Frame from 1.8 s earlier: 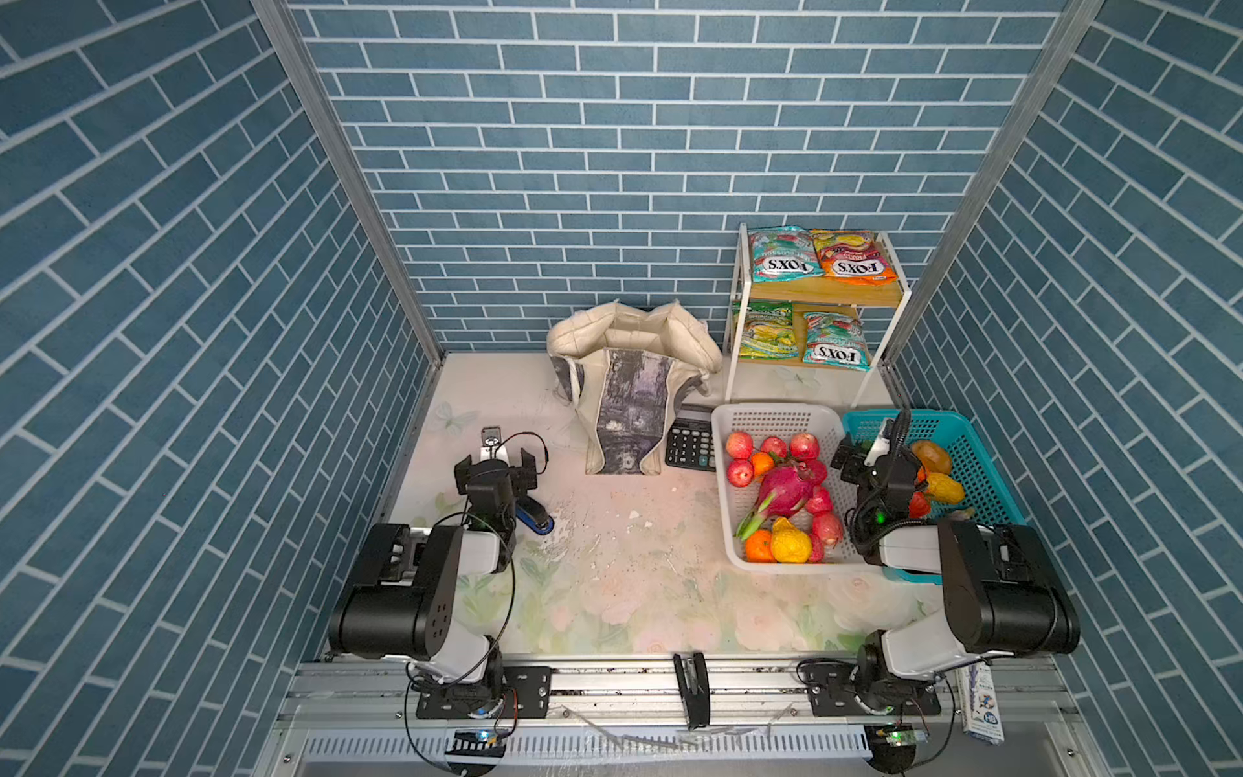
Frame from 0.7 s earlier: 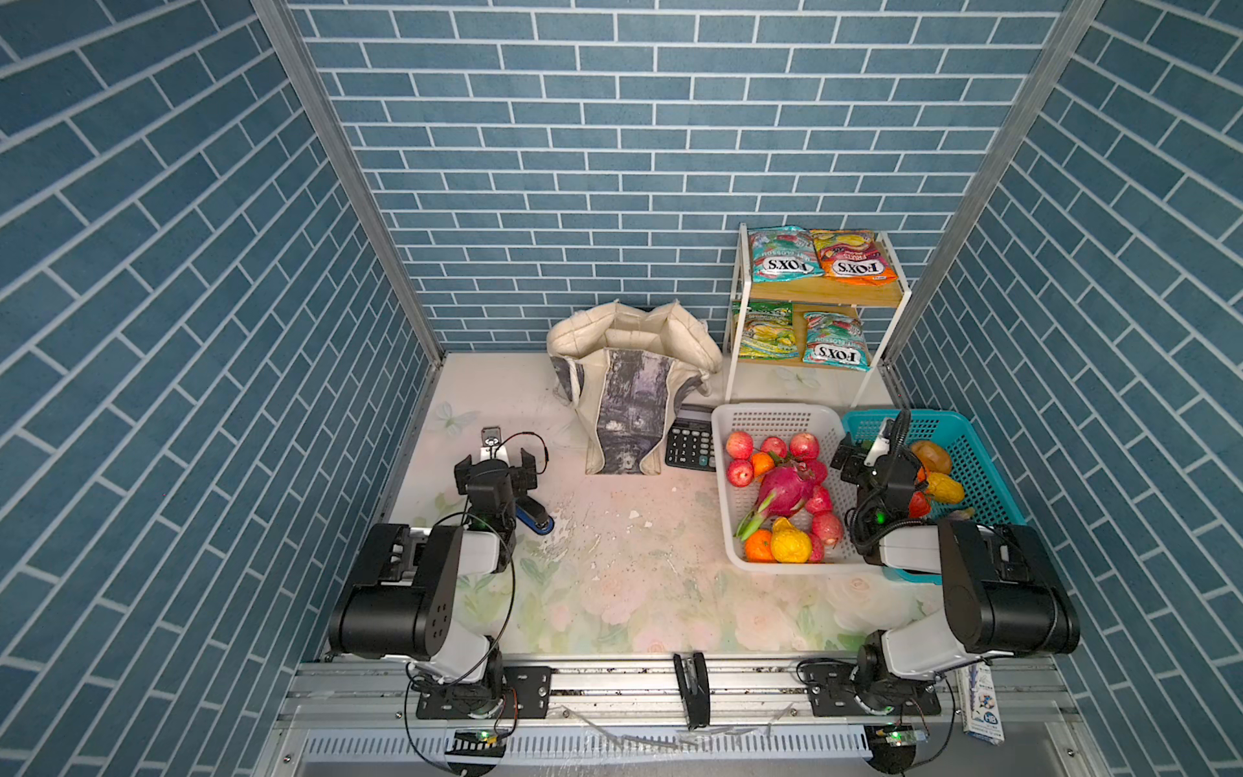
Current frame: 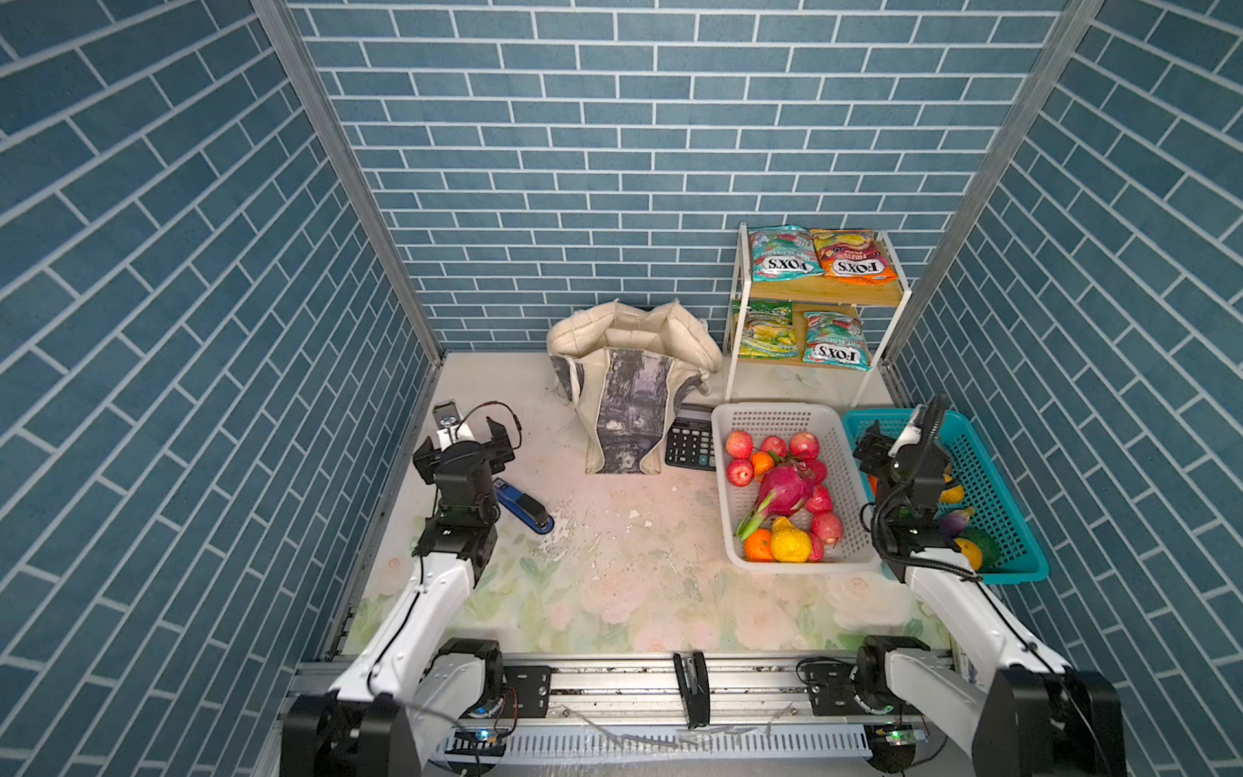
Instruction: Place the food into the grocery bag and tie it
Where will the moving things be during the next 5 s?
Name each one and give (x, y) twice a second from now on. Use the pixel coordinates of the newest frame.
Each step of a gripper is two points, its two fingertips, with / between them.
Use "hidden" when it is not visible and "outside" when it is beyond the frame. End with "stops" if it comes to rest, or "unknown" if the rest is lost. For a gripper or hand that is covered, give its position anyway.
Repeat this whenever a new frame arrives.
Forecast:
beige canvas grocery bag: (631, 385) (631, 385) (631, 385) (631, 385) (630, 383) (623, 374) (616, 365) (629, 468) (633, 488) stops
robot's left gripper: (432, 437)/(487, 419) (428, 412)/(483, 390) (510, 353)/(554, 335) (539, 356)/(571, 340) (545, 349)/(560, 340) (550, 345)/(552, 345) (544, 337)/(545, 337) (553, 445)/(554, 445) (558, 475)/(559, 474) (546, 481)/(567, 478) (543, 474)/(549, 474)
robot's right gripper: (876, 425)/(923, 442) (869, 413)/(901, 434) (778, 379)/(797, 400) (725, 356)/(743, 378) (701, 352)/(718, 372) (702, 367)/(702, 368) (684, 348)/(685, 348) (708, 424)/(708, 424) (712, 456)/(713, 456) (705, 452)/(714, 453) (709, 436)/(727, 439)

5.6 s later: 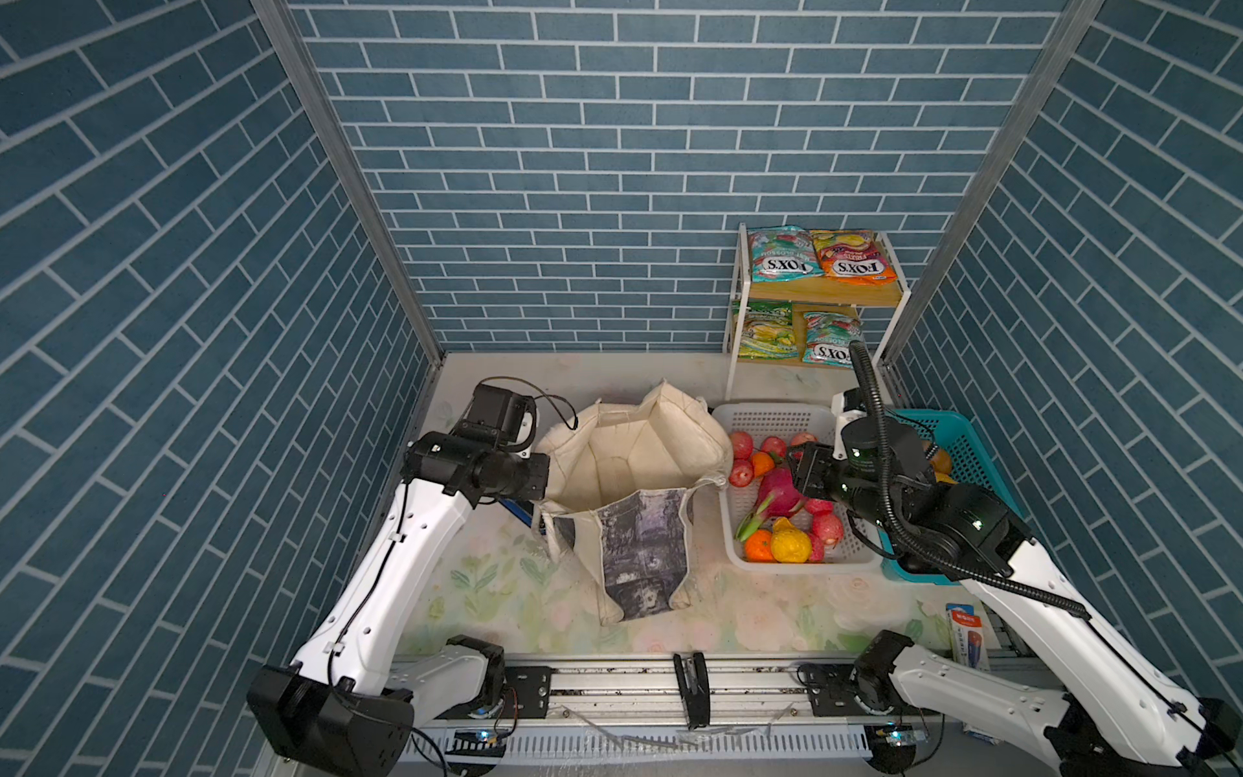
round yellow fruit: (790, 546) (790, 546) (790, 546) (790, 546) (790, 546) (790, 546) (790, 546) (792, 546) (796, 546) (770, 455) (678, 434)
robot's right gripper: (787, 451)/(811, 455) (809, 480)/(838, 488) (791, 500)/(828, 513) (784, 527)/(823, 538) (776, 537)/(819, 546) (766, 537)/(813, 546) (766, 537)/(808, 544) (770, 540)/(815, 546) (774, 541)/(810, 546) (773, 454)/(807, 463) (646, 421)/(677, 423)

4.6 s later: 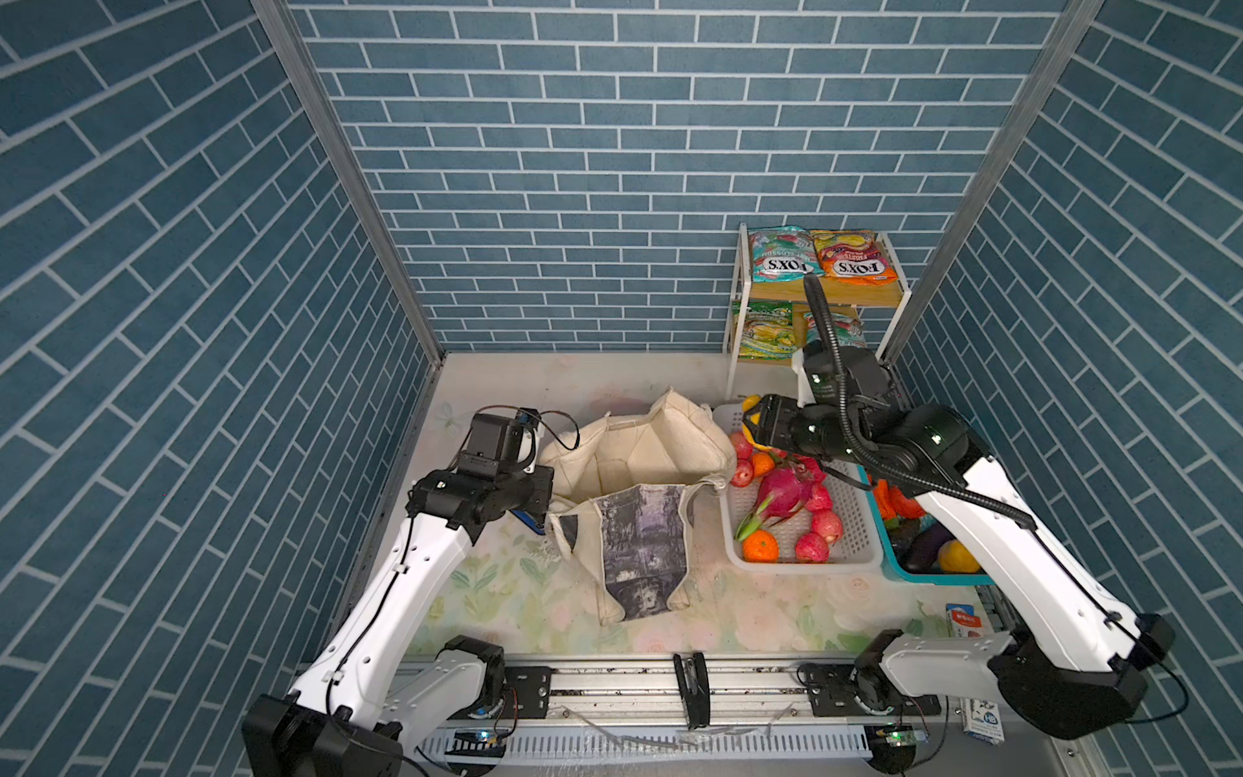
round yellow fruit: (759, 422) (649, 439) (641, 453) (648, 440) (640, 455) hidden (649, 462) hidden hidden hidden hidden
robot's right gripper: (745, 418)/(778, 426) (633, 436)/(664, 436) (626, 454)/(658, 452) (646, 426)/(680, 423) (621, 471)/(653, 463) (617, 484)/(648, 475) (626, 471)/(658, 465) (624, 468)/(655, 462) (635, 515)/(666, 503) (625, 506)/(668, 490) (626, 454)/(679, 440)

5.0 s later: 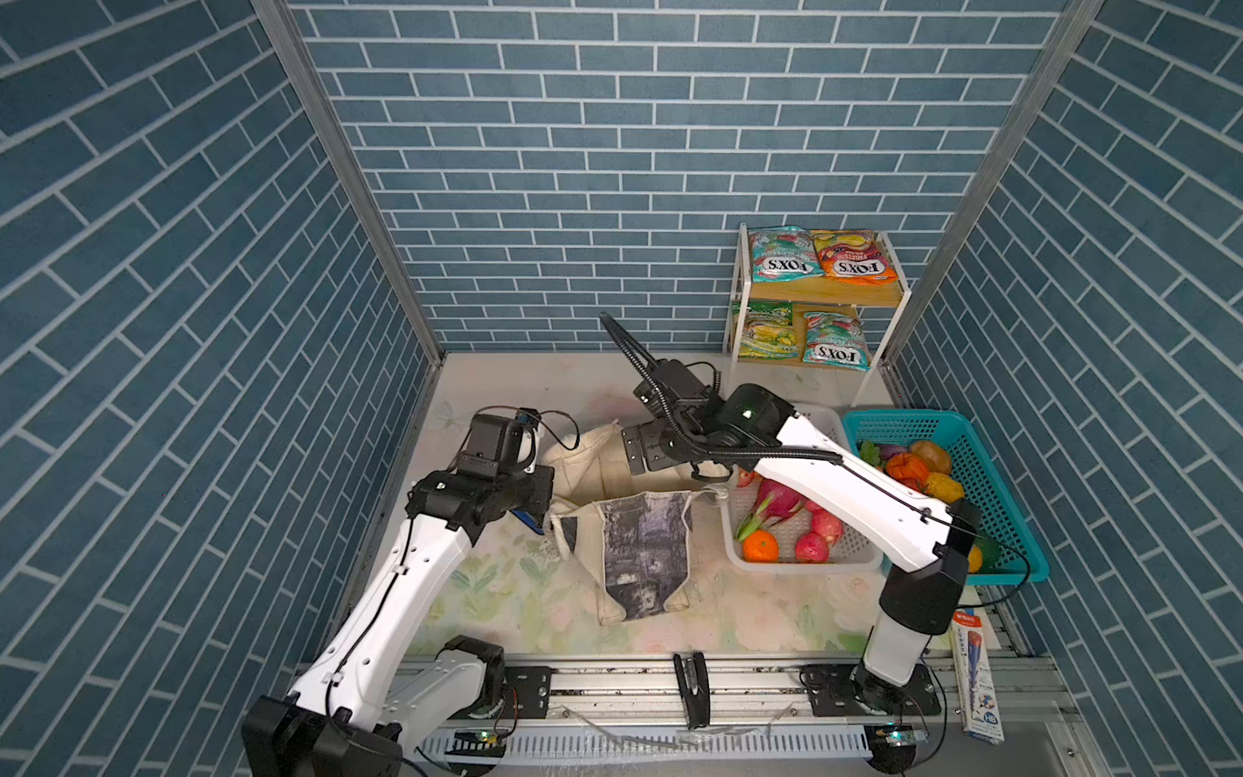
pink dragon fruit: (781, 493) (781, 493) (781, 493) (781, 493) (781, 493) (780, 494) (779, 495) (785, 485) (778, 454) (737, 408) (679, 409)
robot's right gripper: (629, 449)/(682, 435) (752, 418)/(806, 422) (778, 471)/(829, 484) (790, 474)/(834, 503) (785, 471)/(823, 507) (775, 468)/(811, 504) (770, 470)/(804, 504) (776, 472)/(803, 501) (803, 415)/(830, 445) (719, 385)/(754, 395) (663, 403)/(701, 397)

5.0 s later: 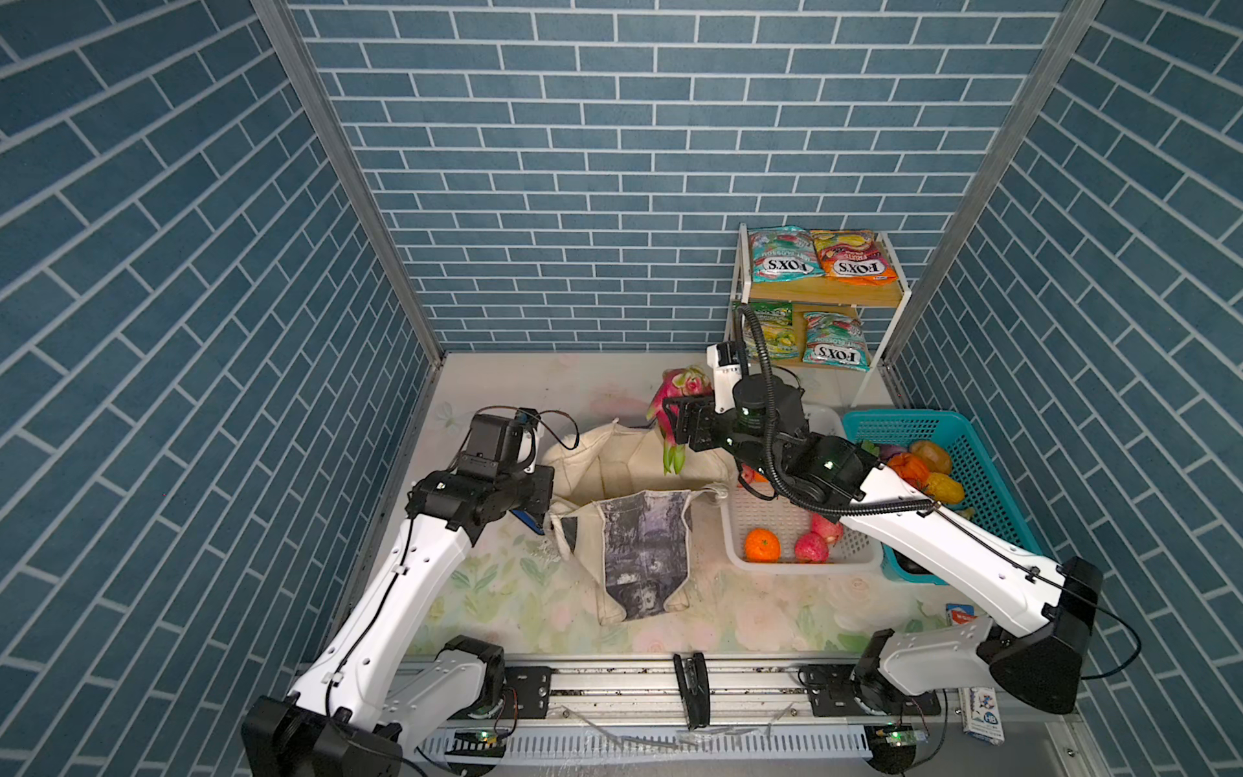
pink dragon fruit: (680, 408) (671, 430) (661, 451) (654, 465) (645, 469) (640, 467) (638, 464) (640, 463) (642, 467) (631, 473) (621, 476)
robot's right gripper: (665, 401)/(703, 396) (657, 447)/(691, 431) (650, 466)/(680, 446) (643, 479)/(673, 460) (632, 481)/(661, 463) (626, 480)/(655, 463) (631, 461)/(660, 447) (630, 451)/(661, 438) (631, 482)/(662, 467) (624, 478)/(664, 460) (636, 447)/(680, 431)

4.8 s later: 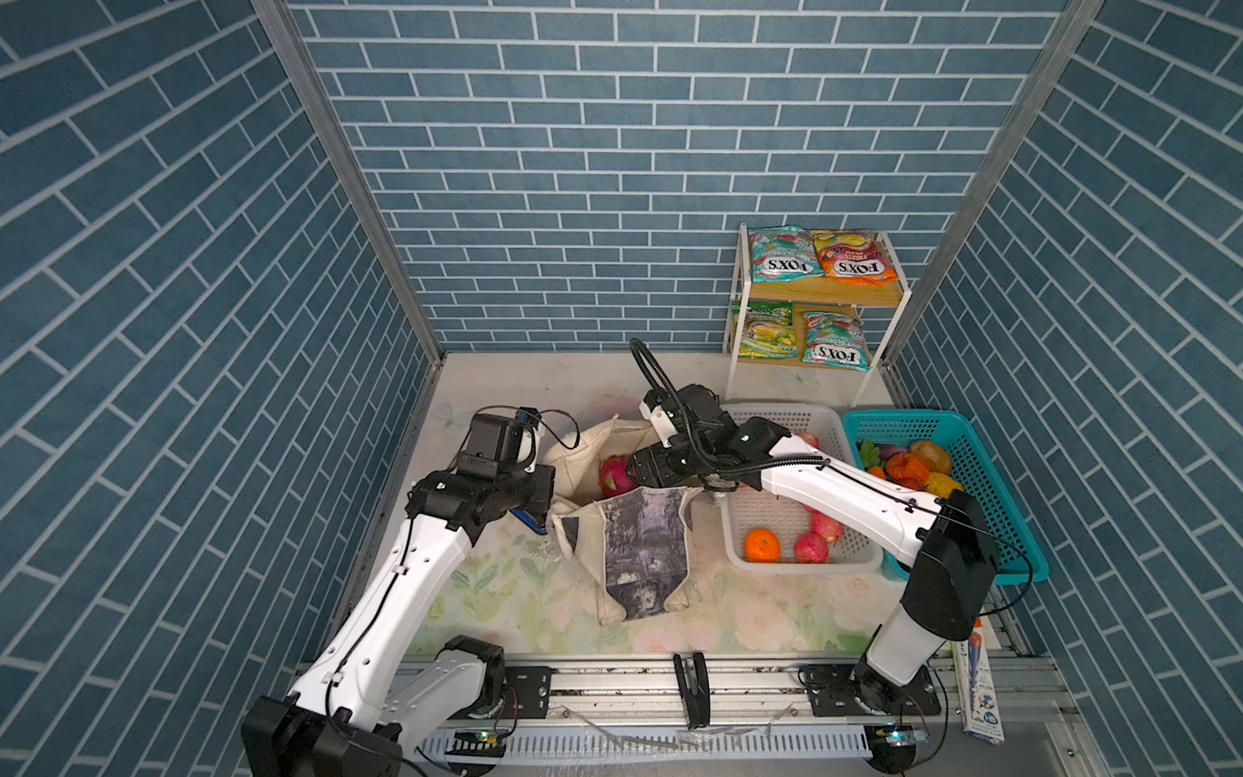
red apple: (810, 548) (810, 548) (810, 548) (810, 548) (810, 548) (810, 548) (810, 548) (810, 548) (807, 548) (809, 532) (807, 462)
robot's right gripper: (626, 473)/(667, 455) (670, 410)/(719, 398) (752, 420)/(807, 422) (805, 470)/(857, 481) (808, 492)/(854, 505) (806, 516)/(849, 531) (797, 532)/(838, 547) (790, 538)/(831, 552) (794, 542)/(824, 553) (796, 531)/(824, 542) (802, 451)/(829, 464)

